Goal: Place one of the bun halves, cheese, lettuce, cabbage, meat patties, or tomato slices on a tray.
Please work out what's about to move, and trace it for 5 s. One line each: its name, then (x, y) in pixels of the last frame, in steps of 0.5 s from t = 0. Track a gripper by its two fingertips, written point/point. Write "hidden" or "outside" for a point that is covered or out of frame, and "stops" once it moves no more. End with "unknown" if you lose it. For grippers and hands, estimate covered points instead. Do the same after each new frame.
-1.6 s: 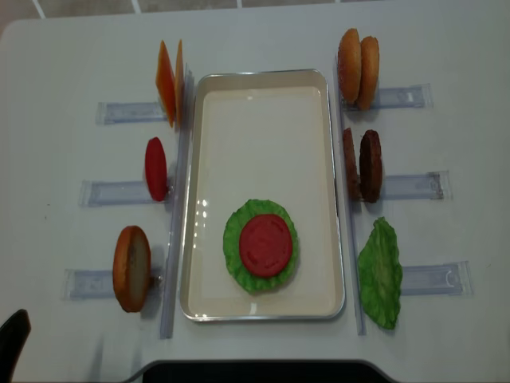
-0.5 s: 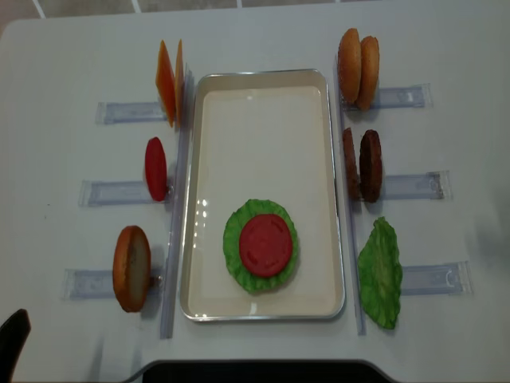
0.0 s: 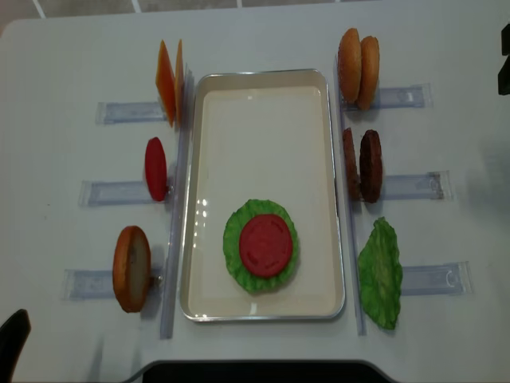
right gripper: (500, 93)/(508, 100) (469, 95)/(508, 101) (398, 121)/(454, 128) (346, 132)/(401, 136) (331, 121)/(385, 127) (323, 136)/(376, 139) (320, 151)/(370, 153) (314, 151)/(366, 152) (315, 149)/(366, 150) (321, 160)/(368, 161) (343, 160)/(360, 161)

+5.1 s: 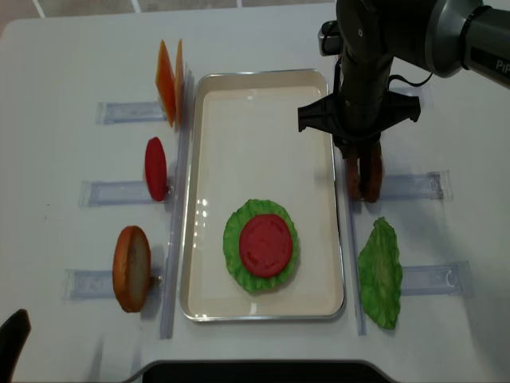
brown meat patty: (352, 164) (355, 166) (354, 151) (345, 148) (303, 182) (257, 194) (237, 208) (241, 213) (245, 233) (249, 247) (255, 238)
right gripper: (347, 160)/(359, 160) (350, 158)/(362, 158) (351, 139)/(363, 140) (342, 134)/(355, 137) (302, 169)/(312, 173) (257, 185)/(265, 190) (237, 201)/(245, 207) (241, 204)/(249, 210) (245, 223)/(253, 228) (249, 235)/(256, 240) (255, 225)/(262, 230)

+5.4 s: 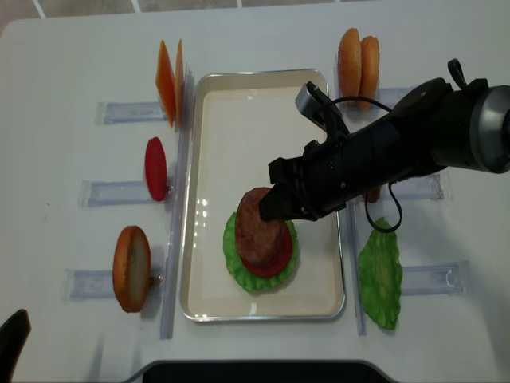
brown meat patty: (260, 227) (259, 230) (259, 234) (262, 236) stops
right gripper: (261, 214)/(268, 219) (260, 217)/(267, 222) (260, 221)/(267, 226) (257, 219)/(272, 228) (267, 208)/(291, 219) (283, 186)/(314, 195) (341, 155)/(378, 161) (399, 125)/(442, 126) (449, 104)/(496, 105) (489, 95)/(508, 97) outside

